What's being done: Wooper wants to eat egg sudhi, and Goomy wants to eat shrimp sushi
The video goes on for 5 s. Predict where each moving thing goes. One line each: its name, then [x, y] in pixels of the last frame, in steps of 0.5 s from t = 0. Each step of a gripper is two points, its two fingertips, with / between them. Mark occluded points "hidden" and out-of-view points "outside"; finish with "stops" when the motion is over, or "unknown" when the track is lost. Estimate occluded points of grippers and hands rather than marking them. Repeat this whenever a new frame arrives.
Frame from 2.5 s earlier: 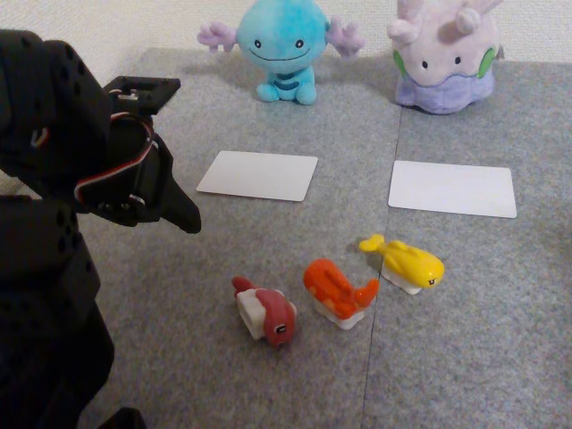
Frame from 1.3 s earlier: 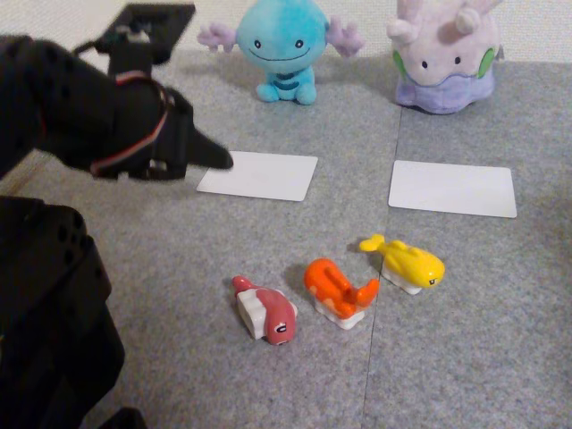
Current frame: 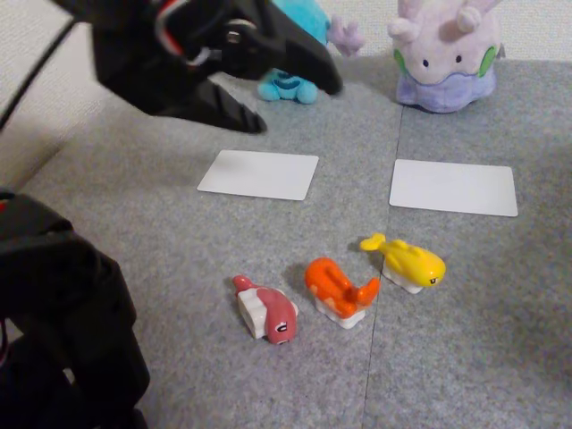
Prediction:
yellow fish sushi toy: [407, 265] [407, 265] [407, 265] [407, 265] [407, 266] [366, 212] [324, 157] [283, 102] [260, 135] [248, 159] [250, 168]
gripper: [266, 130]/[306, 108] [344, 188]/[384, 169] [369, 265]/[402, 249] [373, 281]/[405, 267] [377, 287]/[397, 279] [377, 285]/[379, 285] [360, 184]/[362, 183] [249, 108]/[251, 108] [236, 139]/[238, 139] [247, 156]/[249, 156] [249, 170]/[251, 170]

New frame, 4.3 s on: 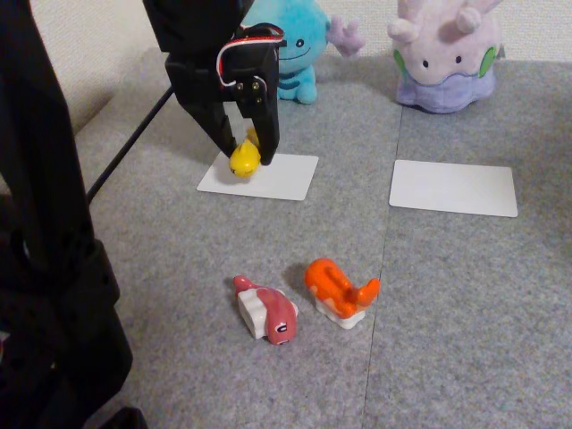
yellow fish sushi toy: [247, 156] [249, 164] [252, 169] [255, 168] [255, 168] [255, 168] hidden [255, 168] stops
gripper: [244, 159]/[245, 159] [249, 153]/[250, 152] [249, 180]/[268, 180] [243, 140]/[306, 137] [221, 68]/[301, 42] [257, 143]/[336, 98] [299, 271]/[373, 239] [301, 307]/[350, 286] [313, 307]/[359, 285] [313, 307]/[357, 284] [320, 312]/[349, 297]

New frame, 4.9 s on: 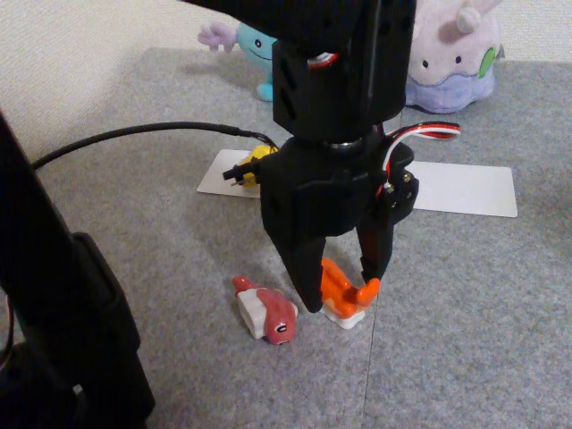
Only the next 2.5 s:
orange fish sushi toy: [339, 293] [339, 293] [340, 293] [337, 295] [335, 276] [339, 244]
gripper: [317, 312]/[346, 297] [325, 311]/[354, 295] [314, 326]/[342, 312] [316, 322]/[317, 322] [322, 308]/[322, 308] [308, 210]/[308, 210]

